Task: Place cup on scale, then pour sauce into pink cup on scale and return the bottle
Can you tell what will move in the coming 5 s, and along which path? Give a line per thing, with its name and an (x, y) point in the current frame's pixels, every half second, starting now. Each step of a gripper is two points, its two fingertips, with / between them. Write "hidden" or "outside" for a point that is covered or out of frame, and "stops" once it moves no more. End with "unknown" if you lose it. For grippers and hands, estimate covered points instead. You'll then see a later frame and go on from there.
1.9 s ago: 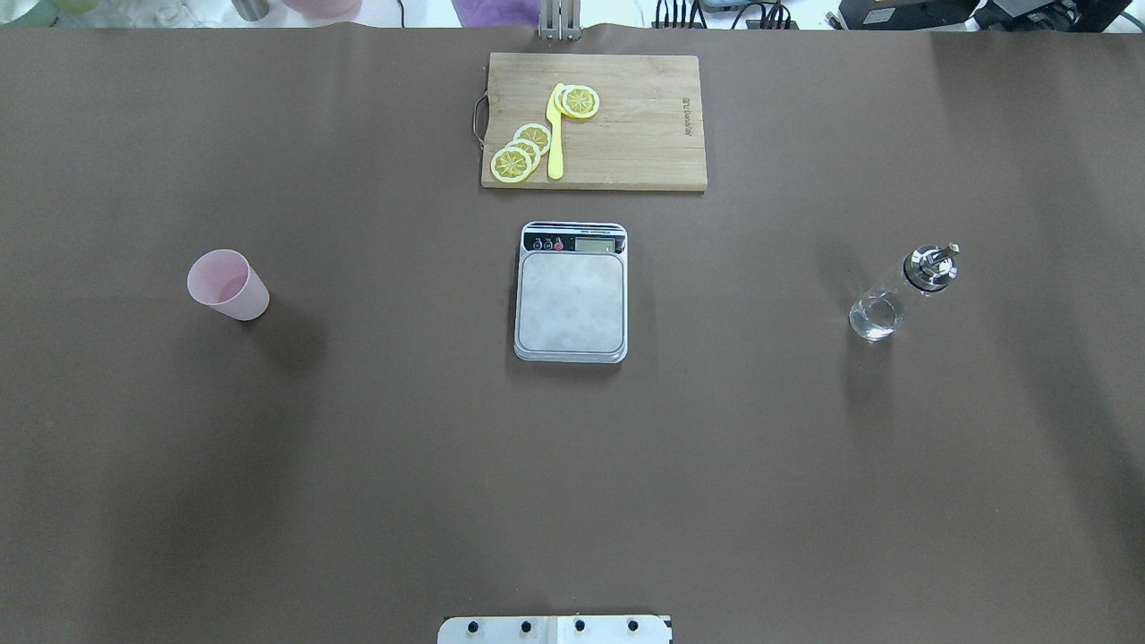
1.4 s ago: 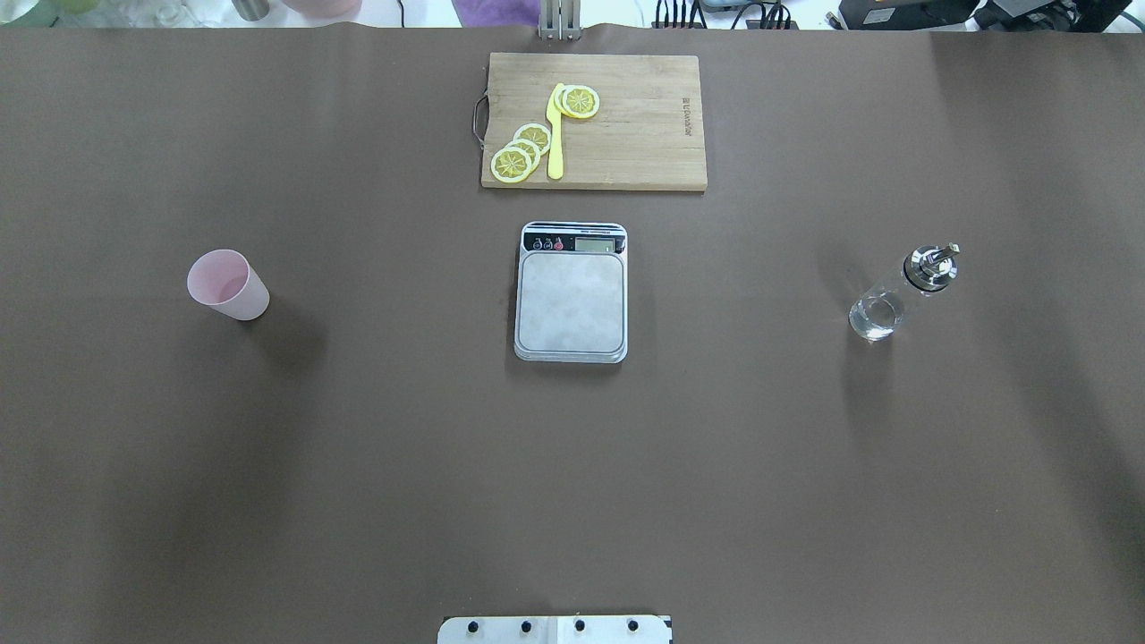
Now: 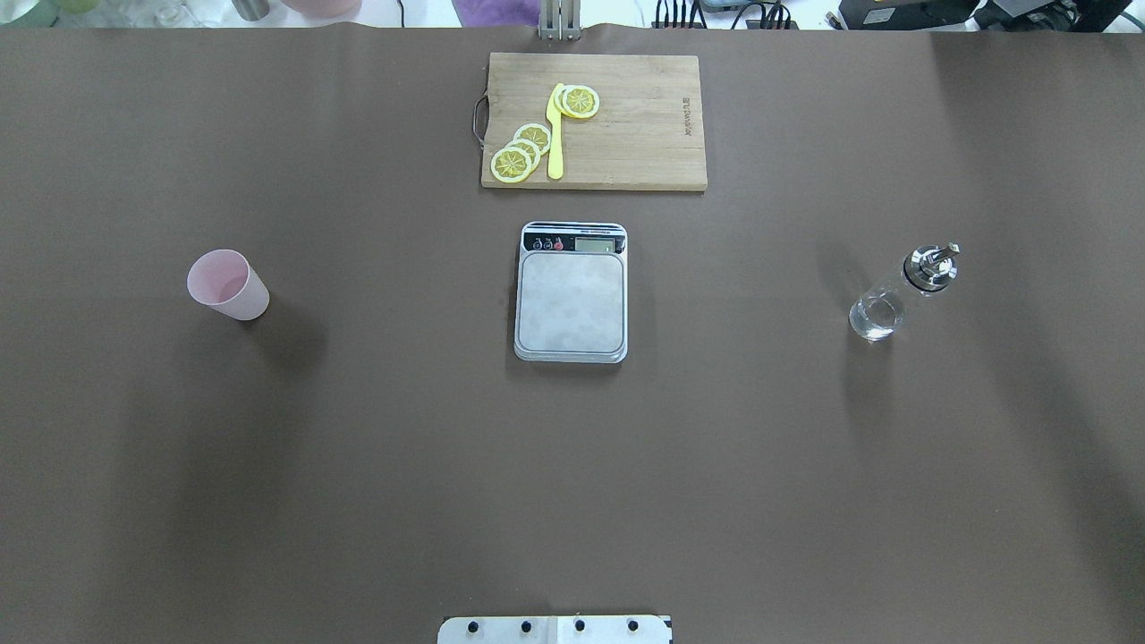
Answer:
robot's left gripper: outside outside outside outside (63, 217)/(91, 267) (121, 236)/(144, 287) (157, 243)/(176, 292) (166, 253)/(182, 303) (176, 257)/(190, 308) (198, 270)/(211, 321) (190, 281)/(199, 331)

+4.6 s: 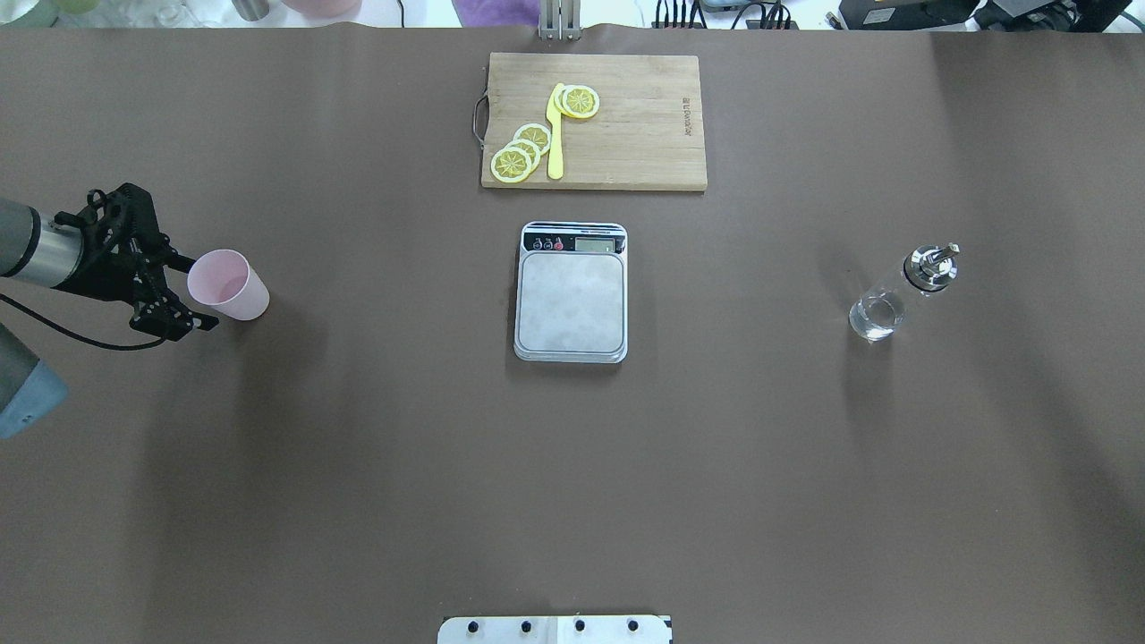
robot's left gripper: (201, 273)/(214, 324) (184, 279)/(194, 328) (160, 260)/(174, 304) (161, 250)/(173, 298) (199, 267)/(211, 319) (211, 280)/(223, 332) (213, 283)/(225, 335) (214, 283)/(227, 334) (217, 281)/(230, 332) (219, 280)/(233, 330) (227, 281)/(241, 325)

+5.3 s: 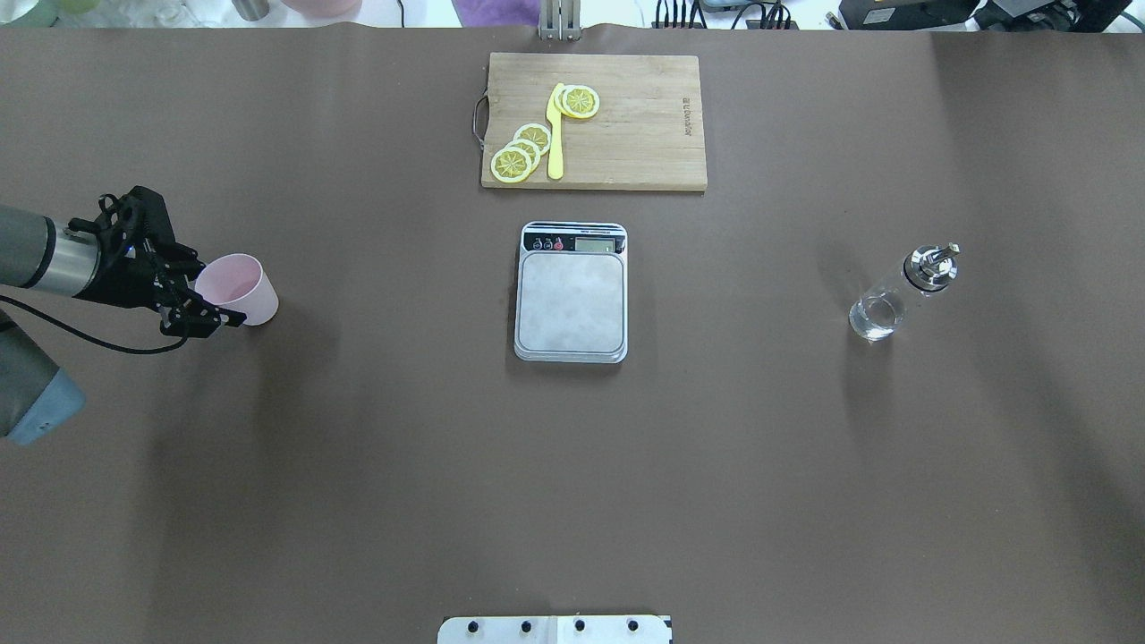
pink plastic cup: (236, 290) (244, 285) (253, 280) (325, 255) (422, 266) (481, 274) (570, 273) (569, 273) (572, 282) stops
robot's left gripper: (232, 285)/(243, 321) (233, 286)/(244, 320) (254, 273)/(265, 308) (313, 245)/(323, 281) (418, 259)/(426, 299) (525, 269)/(540, 309) (558, 269)/(575, 310) stops

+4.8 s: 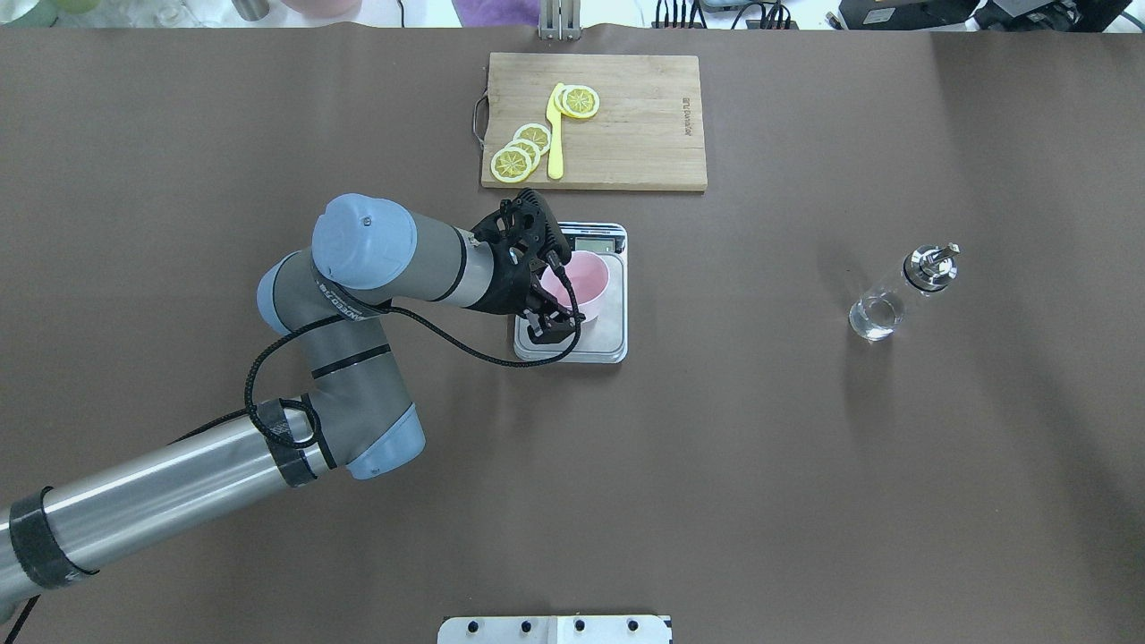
robot's left gripper: (557, 278)/(576, 318) (553, 275)/(573, 315) (553, 274)/(573, 316) (548, 264)/(575, 319) (561, 252)/(589, 310) (564, 234)/(599, 290) (480, 182)/(525, 223) (295, 125)/(345, 172) outside/(23, 117) outside outside
robot's right gripper: outside outside outside outside outside outside outside outside outside (1101, 255)/(1141, 204) (1087, 293)/(1106, 239)

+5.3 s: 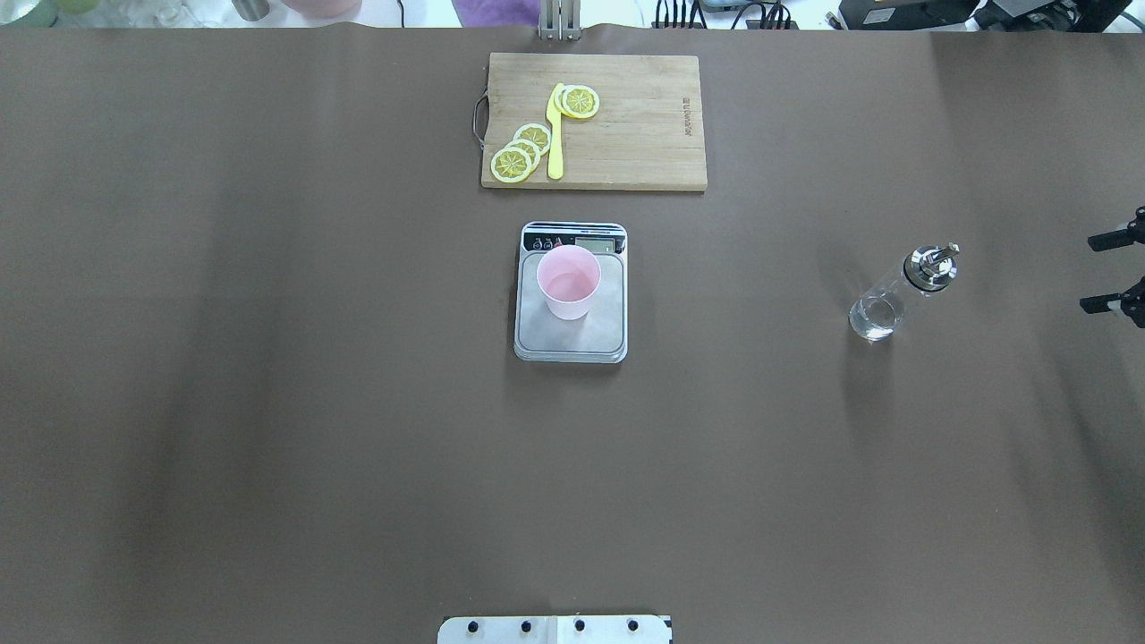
robot's right gripper: (1083, 307)/(1092, 250) (1048, 297)/(1052, 238) (995, 298)/(1000, 240) (947, 311)/(957, 255) (927, 312)/(939, 256) (908, 308)/(922, 253) (916, 321)/(928, 265) (920, 326)/(931, 271) (902, 324)/(912, 269) (891, 323)/(901, 267) (887, 325)/(896, 269)

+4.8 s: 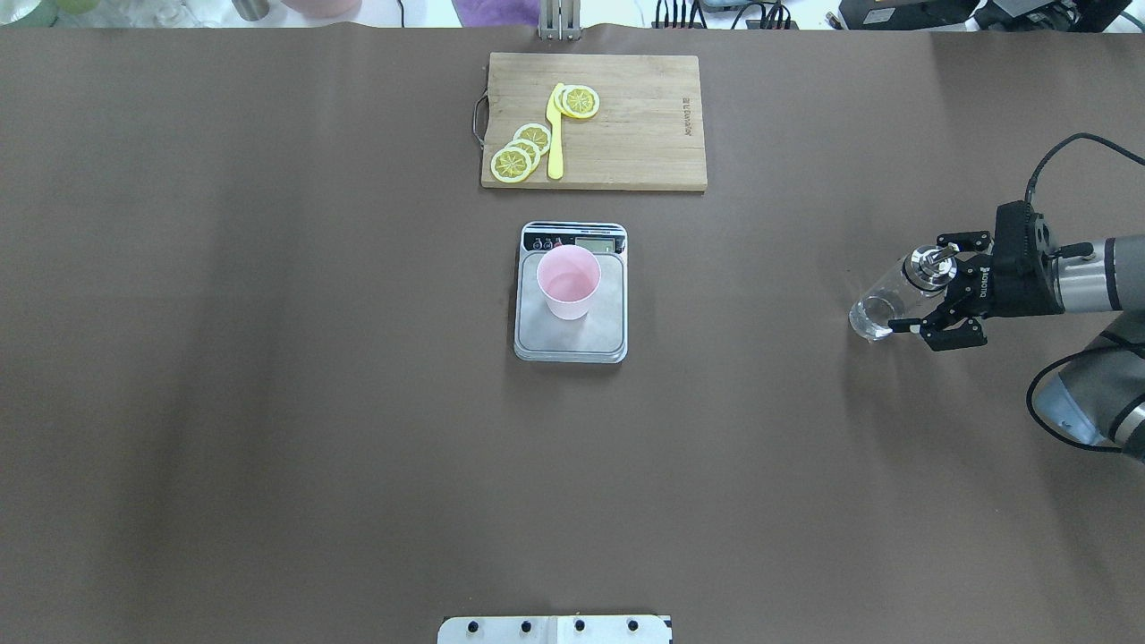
glass bottle with metal spout: (902, 293) (901, 293) (900, 292) (899, 290) (896, 285) (893, 281) (891, 276) (886, 265) (873, 249) (853, 240) (830, 238)
robot's right gripper: (888, 323)/(898, 267) (885, 325)/(895, 270) (880, 318)/(886, 279) (877, 316)/(883, 277) (874, 312)/(882, 273) (869, 307)/(878, 269) (871, 304)/(880, 267) (863, 289)/(874, 252) (847, 274)/(862, 239) (833, 263)/(851, 228) (804, 258)/(826, 223)

